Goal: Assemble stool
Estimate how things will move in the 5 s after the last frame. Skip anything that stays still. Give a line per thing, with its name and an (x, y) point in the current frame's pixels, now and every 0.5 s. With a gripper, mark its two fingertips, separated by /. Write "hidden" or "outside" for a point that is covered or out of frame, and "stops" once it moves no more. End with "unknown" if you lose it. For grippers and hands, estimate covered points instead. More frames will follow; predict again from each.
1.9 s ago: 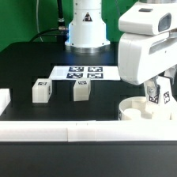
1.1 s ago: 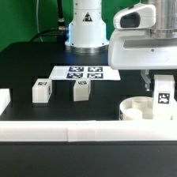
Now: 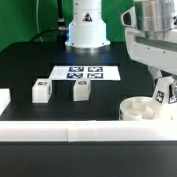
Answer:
gripper: (162, 88)/(173, 93) (165, 88)/(170, 94) (170, 88)/(168, 94) (172, 87)/(166, 94) (171, 59)/(166, 65) (171, 52)/(167, 57) (153, 57)/(170, 60) (145, 60)/(173, 59) (131, 65)/(168, 61) (121, 69)/(157, 64) (85, 76)/(119, 72)

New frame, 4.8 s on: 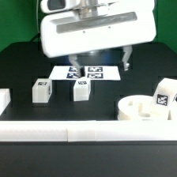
white stool leg: (82, 89) (82, 89) (82, 89) (82, 89) (82, 89) (82, 89) (82, 89) (82, 89) (82, 89) (82, 89) (87, 83)
gripper: (85, 76)/(119, 71) (82, 78)/(115, 74) (59, 84)/(90, 81) (64, 82)/(93, 81) (65, 78)/(93, 77) (70, 83)/(97, 82) (69, 84)/(96, 84) (68, 88)/(95, 88) (68, 87)/(94, 87) (75, 89)/(88, 89) (82, 82)/(95, 81)

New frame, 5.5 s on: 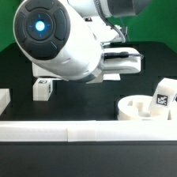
white stool leg: (96, 72) (101, 70) (106, 68) (110, 69) (111, 73) (115, 76) (123, 80) (125, 82) (130, 85) (130, 87) (128, 88)
gripper: (89, 72)/(103, 71) (96, 68)/(111, 67) (97, 71)/(112, 70) (102, 66)/(119, 65) (103, 70)/(120, 68) (109, 73)/(126, 71) (113, 76)/(131, 74) (115, 79)/(133, 77) (122, 82)/(140, 80) (122, 83)/(140, 81) (120, 84)/(137, 82)

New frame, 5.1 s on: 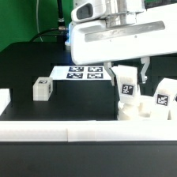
white stool leg: (128, 88) (129, 93) (127, 95) stops
gripper: (120, 86)/(138, 84) (121, 90)/(139, 89) (121, 90)/(138, 88) (110, 85)/(145, 82) (107, 76)/(143, 72) (101, 78)/(137, 73) (101, 79)/(136, 74) (103, 82)/(135, 72) (106, 84)/(132, 70) (113, 89)/(130, 73) (122, 92)/(130, 74)

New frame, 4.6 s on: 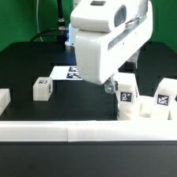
white stool leg: (127, 95) (127, 95) (127, 96) (127, 95) (132, 94) (132, 94) (134, 94) (136, 94) (139, 95) (144, 97) (144, 98)
gripper: (113, 89)/(128, 72) (120, 93)/(129, 75) (121, 89)/(126, 80) (119, 87)/(128, 79) (122, 85)/(139, 81) (123, 84)/(141, 82) (127, 82)/(144, 84) (132, 82)/(145, 85) (141, 83)/(146, 87) (146, 83)/(146, 88) (145, 72)/(155, 79)

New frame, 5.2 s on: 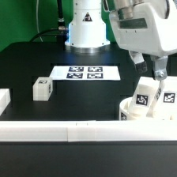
white stool leg: (167, 97) (167, 97) (167, 97) (167, 97) (167, 97) (167, 97) (167, 97) (166, 96) (164, 94) (158, 92) (153, 90)
white stool leg: (143, 98) (143, 98) (143, 98) (143, 98) (143, 98) (143, 98) (143, 98) (145, 99) (148, 99) (151, 99) (155, 99)
gripper: (143, 72)/(158, 78) (133, 77)/(165, 77) (130, 80)/(166, 76) (129, 87)/(164, 80) (130, 90)/(157, 80) (136, 94)/(150, 82) (137, 95)/(144, 84) (138, 93)/(144, 87) (140, 92)/(154, 89) (146, 91)/(165, 90) (146, 91)/(165, 91)

